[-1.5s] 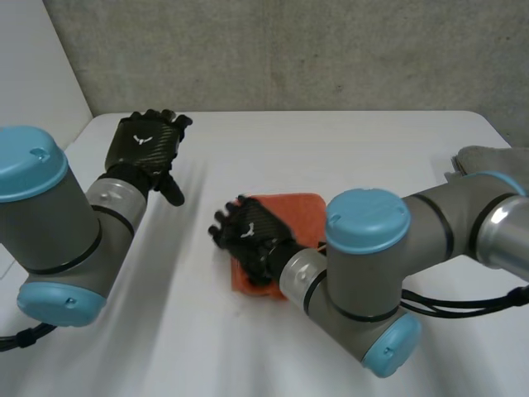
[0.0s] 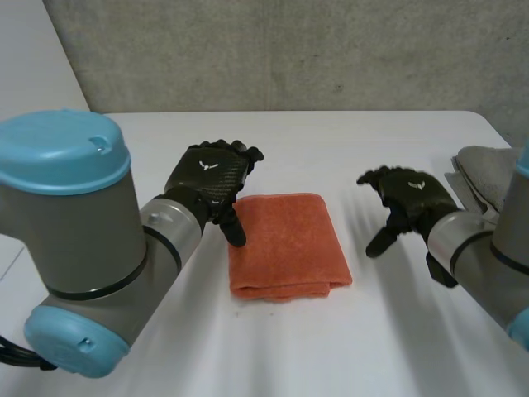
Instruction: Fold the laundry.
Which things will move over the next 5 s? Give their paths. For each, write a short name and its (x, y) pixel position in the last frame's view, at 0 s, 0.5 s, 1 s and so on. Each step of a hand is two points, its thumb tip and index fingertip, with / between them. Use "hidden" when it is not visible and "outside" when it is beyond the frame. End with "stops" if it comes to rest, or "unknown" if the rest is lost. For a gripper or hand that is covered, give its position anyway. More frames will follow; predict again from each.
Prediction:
orange towel: (286, 246) (286, 246) (286, 246) (286, 246) (286, 246) (286, 245) (286, 242) (296, 235) (347, 225) (401, 201) (437, 189)
left robot hand: (240, 242)/(260, 156) (244, 252)/(269, 166) (247, 258)/(276, 171) (250, 259)/(281, 171) (253, 260)/(286, 171) (254, 260)/(287, 170) (253, 258)/(286, 168) (252, 259)/(285, 169) (250, 258)/(283, 168) stops
right robot hand: (370, 253)/(360, 181) (345, 284)/(337, 215) (325, 303)/(315, 236) (312, 305)/(295, 238) (300, 308)/(275, 240) (296, 307)/(267, 242) (295, 296)/(267, 234) (305, 271)/(281, 228) (369, 248)/(341, 213) (422, 219)/(395, 187) outside

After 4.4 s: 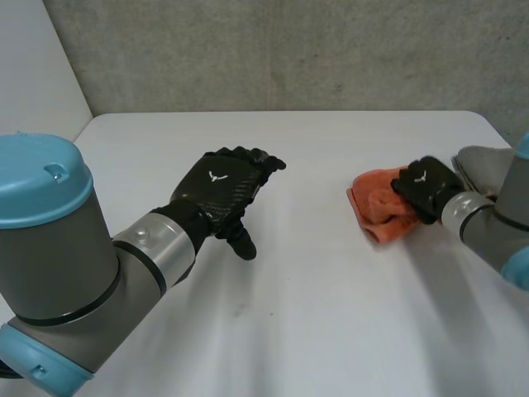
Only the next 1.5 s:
orange towel: (393, 203) (430, 192) (466, 180) (503, 168)
robot's right hand: (434, 198) outside outside outside

